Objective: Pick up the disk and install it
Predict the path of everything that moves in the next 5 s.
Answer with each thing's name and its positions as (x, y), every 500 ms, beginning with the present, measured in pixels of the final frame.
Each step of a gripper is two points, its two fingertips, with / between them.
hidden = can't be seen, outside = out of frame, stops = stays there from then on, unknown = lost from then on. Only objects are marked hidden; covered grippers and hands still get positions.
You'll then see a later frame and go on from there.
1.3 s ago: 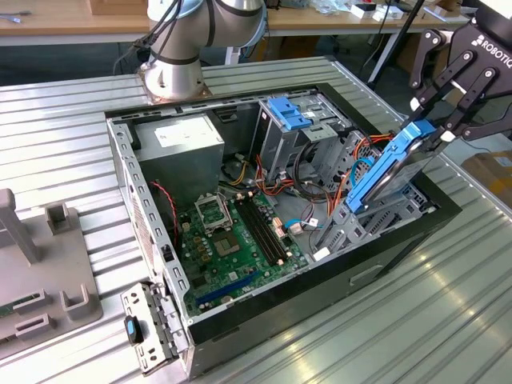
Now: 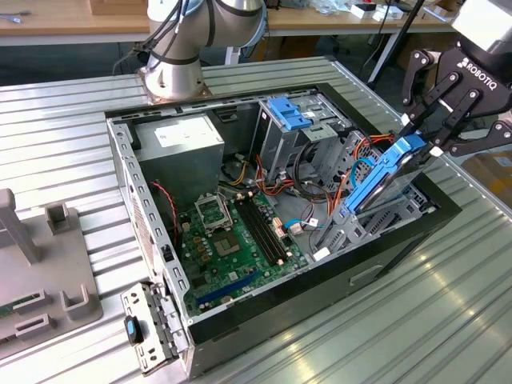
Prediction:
hard disk in blue caddy: (385, 178) (383, 181) (381, 184) (379, 186) (378, 188) (378, 188) (378, 188) (371, 198) (364, 207) (358, 217) (358, 217)
black Robotiq gripper: (397, 140)/(417, 163) (394, 143)/(414, 167) (391, 147)/(411, 170) (389, 150)/(408, 173) (387, 152)/(406, 175) (387, 152)/(406, 175) (387, 152)/(406, 175) (386, 151)/(405, 175) (384, 150)/(404, 174) (382, 150)/(403, 174) (379, 150)/(399, 173)

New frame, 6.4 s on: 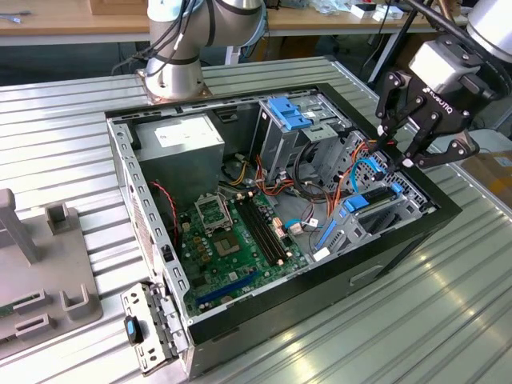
black Robotiq gripper: (370, 151)/(389, 172) (371, 151)/(389, 172) (372, 152)/(390, 172) (373, 152)/(390, 172) (374, 151)/(392, 171) (389, 143)/(405, 164) (392, 139)/(409, 159) stops

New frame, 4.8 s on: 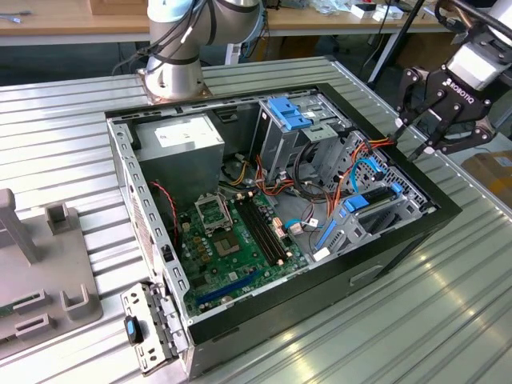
black Robotiq gripper: (391, 140)/(410, 160) (391, 142)/(410, 160) (390, 145)/(411, 161) (391, 146)/(413, 161) (395, 145)/(417, 160) (400, 143)/(421, 158) (405, 142)/(426, 156) (403, 141)/(425, 154) (400, 140)/(423, 153) (398, 139)/(421, 151) (396, 139)/(419, 149)

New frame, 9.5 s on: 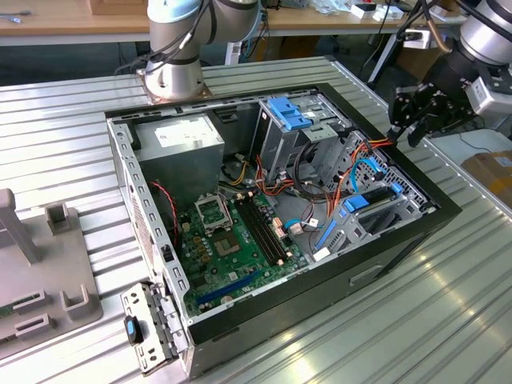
black Robotiq gripper: (391, 141)/(412, 146) (391, 142)/(413, 146) (391, 143)/(412, 146) (390, 145)/(411, 147) (390, 146)/(409, 148) (391, 146)/(406, 147) stops

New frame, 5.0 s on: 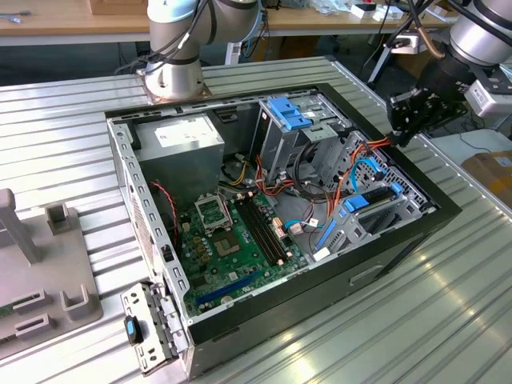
black Robotiq gripper: (392, 145)/(402, 146) (391, 146)/(401, 147) (391, 146)/(401, 148) (391, 146)/(400, 148) (392, 145)/(400, 147) (393, 143)/(400, 146) (395, 139)/(402, 142) (396, 135)/(404, 138) stops

